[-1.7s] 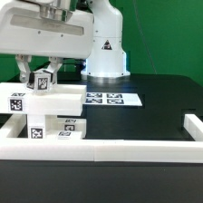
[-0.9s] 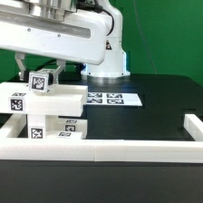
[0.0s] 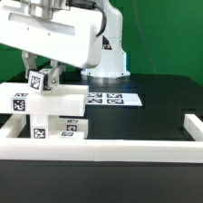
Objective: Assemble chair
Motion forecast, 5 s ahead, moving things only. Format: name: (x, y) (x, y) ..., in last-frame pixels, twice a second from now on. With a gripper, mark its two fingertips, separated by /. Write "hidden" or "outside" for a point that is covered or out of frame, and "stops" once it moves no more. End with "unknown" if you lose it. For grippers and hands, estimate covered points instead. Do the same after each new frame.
white cube chair nut: (40, 82) (42, 82) (45, 83) (45, 83) (44, 84) (43, 84) (44, 84) (44, 84) (45, 84) stops
gripper: (34, 80)/(47, 84) (38, 80)/(46, 85) (41, 80)/(47, 86) (38, 80)/(62, 90) (32, 80)/(65, 89) (28, 81)/(66, 87) (25, 81)/(64, 86) (29, 82)/(59, 85) (36, 83)/(53, 85) (37, 82)/(53, 86) (40, 82)/(52, 87)

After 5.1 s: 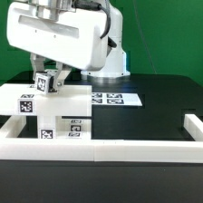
white cube chair nut: (46, 84) (51, 84) (54, 85) (56, 86) (56, 86) (56, 86) (57, 86) (57, 86) (58, 86) (59, 87) (60, 87)
white chair back and seat assembly: (45, 108) (48, 108) (50, 108) (51, 108) (51, 108) (51, 108) (52, 108) (52, 108) (53, 108) stops
gripper: (41, 82)/(53, 87) (49, 83)/(54, 87) (57, 84)/(56, 88) (58, 83)/(63, 91) (49, 82)/(72, 92) (43, 82)/(76, 90) (39, 83)/(77, 89) (48, 85)/(67, 88) (51, 85)/(66, 89) (55, 85)/(64, 89) (60, 86)/(61, 89)

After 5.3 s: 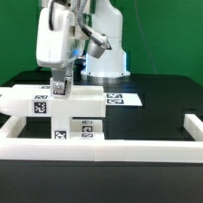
white cube chair nut: (61, 87) (61, 87) (62, 87) (62, 87) (62, 87) (62, 87) (62, 87) (63, 88) (64, 88) (65, 88) (66, 88)
gripper: (62, 86)/(60, 89) (66, 87)/(59, 89) (68, 85)/(61, 91) (61, 84)/(71, 92) (53, 84)/(79, 91) (47, 84)/(81, 90) (56, 86)/(71, 89) (58, 86)/(69, 89) (61, 86)/(66, 90) (65, 87)/(63, 90) (69, 87)/(61, 90)

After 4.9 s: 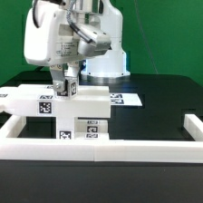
gripper: (69, 87)/(62, 90) (73, 88)/(61, 90) (77, 88)/(59, 91) (73, 86)/(63, 92) (68, 86)/(74, 93) (61, 86)/(81, 93) (61, 87)/(76, 91) (63, 88)/(74, 91) (66, 88)/(71, 91) (69, 88)/(67, 91) (74, 89)/(65, 91)

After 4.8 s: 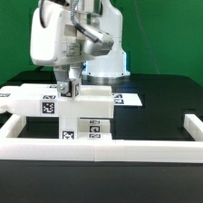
white cube chair nut: (69, 88) (70, 89) (67, 89) (71, 89) (71, 89) (71, 89) (71, 89) (70, 88) (70, 88) (75, 87) (77, 86)
white chair back and seat assembly: (60, 108) (62, 108) (60, 109) (62, 109) (62, 109) (62, 109) (62, 109) (63, 109) (63, 109) (68, 107) (69, 107)
gripper: (72, 89)/(65, 91) (76, 89)/(64, 91) (80, 89)/(62, 92) (74, 88)/(67, 94) (68, 88)/(78, 94) (62, 88)/(83, 94) (67, 90)/(76, 92) (69, 90)/(74, 93) (71, 90)/(69, 92) (78, 89)/(71, 92) (81, 88)/(72, 92)

